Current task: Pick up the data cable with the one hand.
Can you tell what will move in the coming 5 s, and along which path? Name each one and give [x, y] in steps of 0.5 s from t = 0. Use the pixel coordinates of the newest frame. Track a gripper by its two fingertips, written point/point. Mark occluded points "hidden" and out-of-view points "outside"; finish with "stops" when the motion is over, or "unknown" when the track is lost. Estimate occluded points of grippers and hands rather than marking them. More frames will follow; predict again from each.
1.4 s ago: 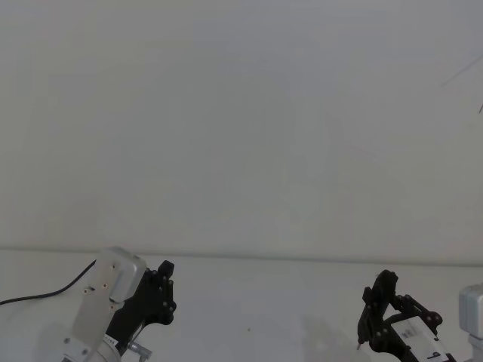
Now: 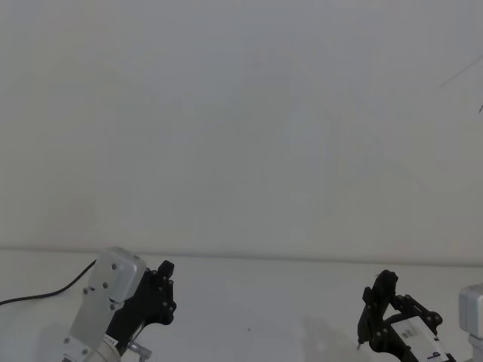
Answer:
robot's left gripper: [166, 268]/[168, 269] [166, 268]/[168, 269] [161, 262]/[177, 271] [152, 255]/[188, 276] [149, 254]/[195, 283] [169, 258]/[208, 299] [189, 274]/[215, 328] [201, 301]/outside [195, 321]/outside [189, 334]/outside [191, 345]/outside

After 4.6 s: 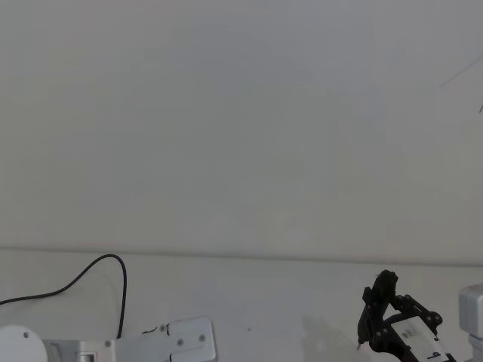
black data cable: [124, 305] [124, 305] [124, 305] [124, 305] [123, 305] [122, 305] [125, 304] [132, 303] [139, 301] [147, 302] [152, 303]
black electric screwdriver: [376, 305] [376, 305] [376, 305] [376, 305] [376, 305] [376, 304] [376, 296] [373, 279] [368, 273] [360, 270] [354, 271]
robot's left gripper: [190, 336]/outside [191, 346]/outside [192, 345]/outside [195, 355]/outside outside outside [202, 360]/outside [206, 343]/[207, 348] [211, 334]/[213, 339] [222, 335]/[223, 340] [226, 335]/[227, 341]
robot's right gripper: [363, 297]/[377, 293] [363, 297]/[377, 293] [363, 297]/[377, 293] [363, 297]/[377, 293] [363, 297]/[377, 293] [363, 297]/[377, 293] [363, 288]/[378, 284] [358, 270]/[373, 266] [355, 263]/[369, 259] [346, 260]/[360, 256] [339, 262]/[352, 257]

